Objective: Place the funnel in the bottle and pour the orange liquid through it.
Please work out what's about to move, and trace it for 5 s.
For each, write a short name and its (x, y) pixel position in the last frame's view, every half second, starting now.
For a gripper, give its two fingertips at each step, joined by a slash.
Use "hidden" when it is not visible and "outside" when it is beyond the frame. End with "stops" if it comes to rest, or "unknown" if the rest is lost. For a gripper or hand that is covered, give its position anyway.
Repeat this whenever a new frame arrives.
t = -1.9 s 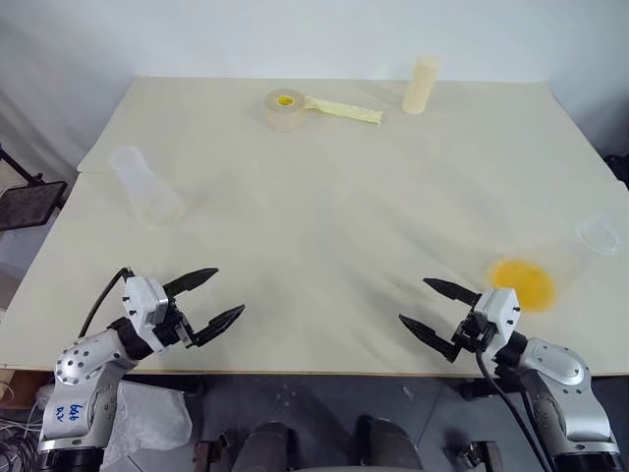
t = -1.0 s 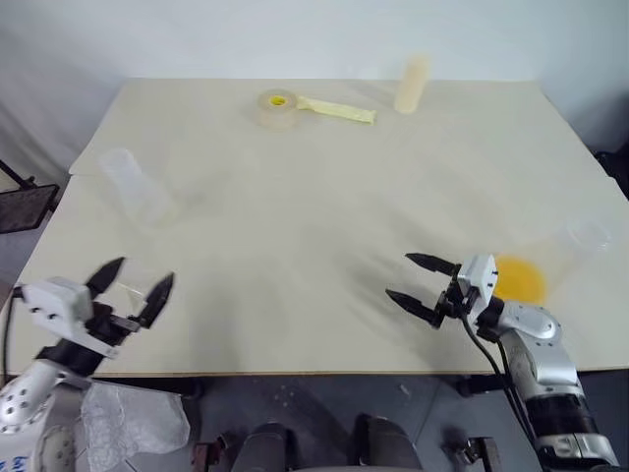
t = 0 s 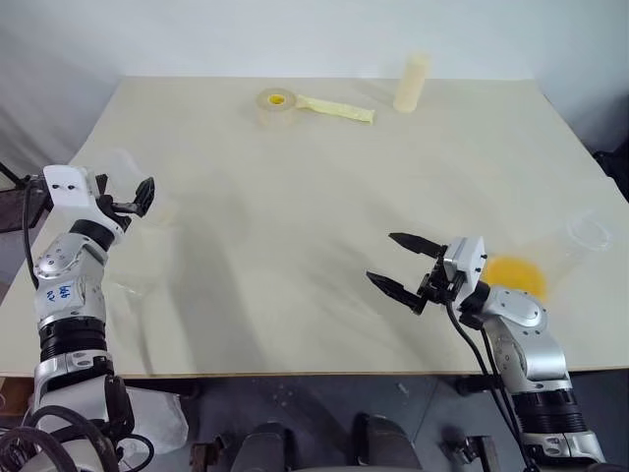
small frosted plastic flask: (146, 189) (146, 189) (229, 207) (311, 225) (342, 248) stops
left gripper: (105, 175)/(152, 177) (107, 171)/(145, 170) (206, 183)/(234, 192) (305, 196)/(322, 214) (343, 203)/(363, 240) (344, 202)/(361, 240) (334, 219)/(350, 258) (243, 196)/(274, 225) (145, 215)/(191, 238) (74, 283)/(128, 300) (94, 272)/(140, 287)
right gripper: (388, 234)/(366, 272) (388, 236)/(365, 274) (400, 240)/(375, 278) (412, 244)/(385, 283) (418, 245)/(389, 285) (419, 245)/(391, 284) (416, 244)/(388, 283) (405, 245)/(383, 285) (395, 245)/(380, 287) stops

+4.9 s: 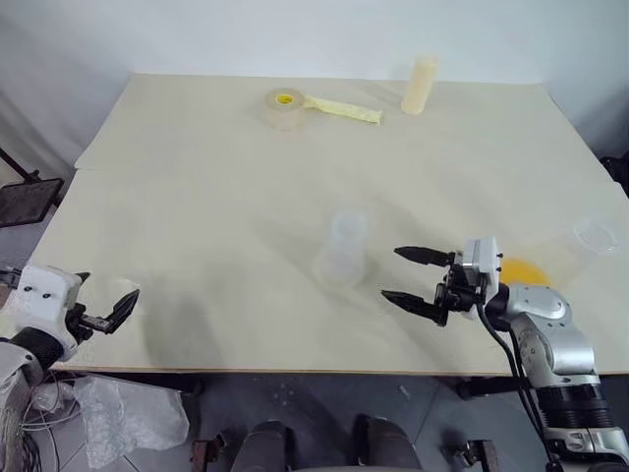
clear funnel: (135, 278) (132, 278) (150, 229) (190, 171) (281, 109) (320, 148) (325, 183) (332, 190) (339, 198) (349, 212) (350, 213)
left gripper: (90, 273)/(140, 289) (110, 265)/(140, 278) (138, 215)/(155, 223) (188, 155)/(195, 160) (282, 98)/(290, 103) (327, 144)/(332, 148) (331, 180)/(336, 184) (340, 187)/(344, 191) (348, 195)/(352, 199) (313, 192)/(320, 212) (274, 193)/(281, 227)
right gripper: (393, 250)/(380, 291) (397, 252)/(381, 294) (404, 245)/(386, 287) (412, 233)/(392, 275) (418, 239)/(394, 280) (422, 242)/(395, 284) (424, 242)/(394, 283) (425, 242)/(394, 283) (426, 243)/(393, 283) (472, 255)/(432, 289) (531, 271)/(480, 296)

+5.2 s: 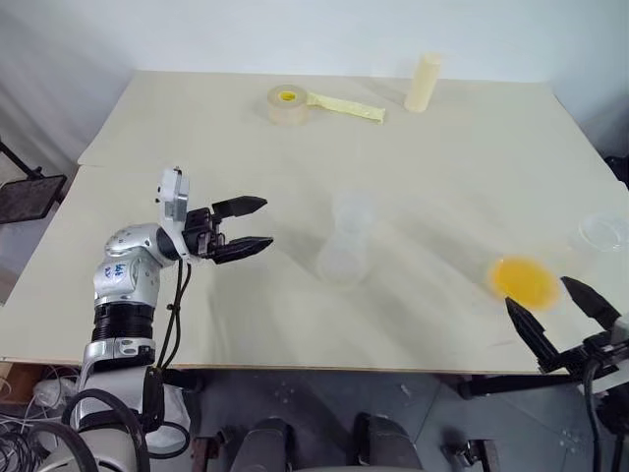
large clear plastic bottle: (550, 263) (550, 263) (549, 261) (546, 259) (543, 257) (519, 228) (482, 183) (445, 138) (434, 131) (426, 123) (425, 120)
left gripper: (267, 202)/(274, 239) (271, 208)/(275, 251) (273, 210)/(278, 255) (273, 213)/(280, 258) (274, 216)/(282, 261) (272, 215)/(279, 260) (268, 213)/(274, 259) stops
right gripper: (561, 277)/(506, 297) (618, 278)/(564, 290) (620, 258)/(570, 266) (605, 240)/(559, 245) (591, 222)/(548, 224) (540, 205)/(512, 197) (463, 184)/(458, 161) (385, 163)/(405, 124) (373, 169)/(383, 134) (364, 172)/(368, 140) (364, 175)/(365, 143)

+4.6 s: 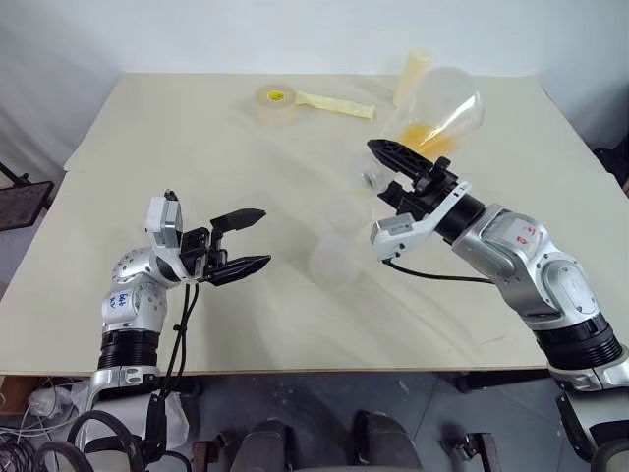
large clear plastic bottle: (426, 123) (425, 119) (424, 116) (422, 112) (422, 109) (422, 104) (422, 102) (458, 134) (488, 177) (497, 215) (501, 217)
right gripper: (364, 174)/(367, 142) (364, 175)/(365, 143) (365, 177)/(362, 145) (365, 178)/(359, 147) (364, 178)/(358, 147) (363, 177)/(357, 146) (362, 176)/(356, 144) (455, 129)/(422, 129) (524, 129)/(470, 140) (535, 182)/(478, 174) (553, 119)/(495, 128)

